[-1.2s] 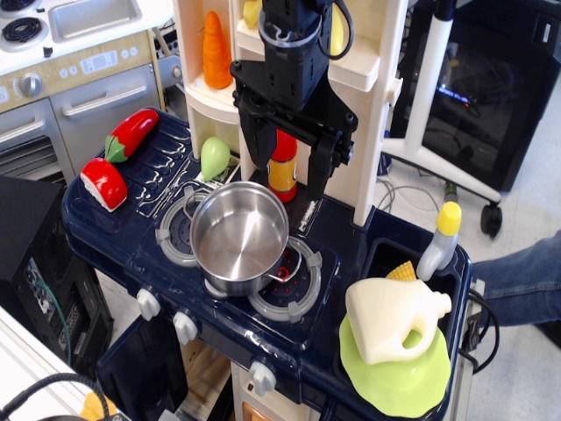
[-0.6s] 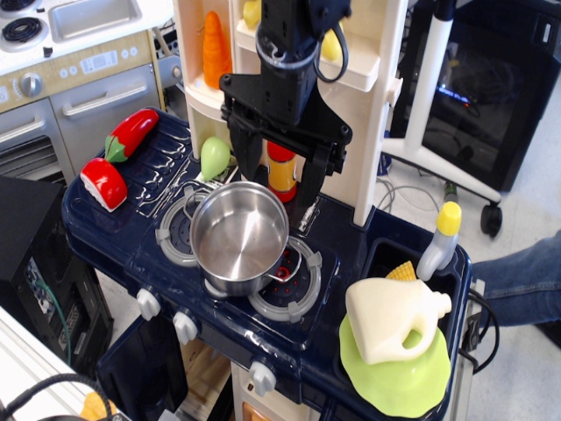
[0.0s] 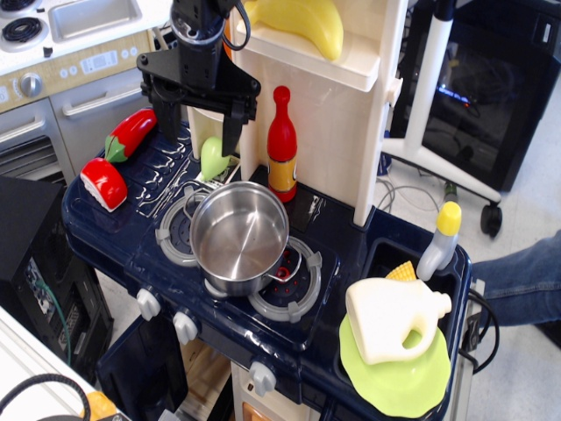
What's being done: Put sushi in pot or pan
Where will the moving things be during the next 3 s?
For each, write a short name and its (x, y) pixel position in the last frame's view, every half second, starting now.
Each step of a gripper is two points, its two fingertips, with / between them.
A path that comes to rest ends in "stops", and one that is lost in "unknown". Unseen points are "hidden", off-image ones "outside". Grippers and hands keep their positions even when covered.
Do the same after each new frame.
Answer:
black gripper: (171, 142)/(228, 155) (134, 152)/(188, 151) (110, 158)/(165, 155) (96, 168)/(149, 163) (83, 188)/(136, 177) (86, 199)/(131, 188) (91, 191)/(134, 182)

